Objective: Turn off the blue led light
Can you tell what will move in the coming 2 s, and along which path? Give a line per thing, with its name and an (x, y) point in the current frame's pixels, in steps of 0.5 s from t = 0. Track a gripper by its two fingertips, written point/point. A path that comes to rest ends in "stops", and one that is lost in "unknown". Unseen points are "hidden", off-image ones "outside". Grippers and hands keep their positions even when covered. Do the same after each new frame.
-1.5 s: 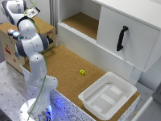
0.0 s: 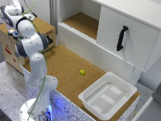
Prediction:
gripper: (17, 29)/(17, 29) (17, 25)/(17, 25) (25, 20)/(22, 22) (29, 19)/(21, 23) (29, 19)/(21, 23)

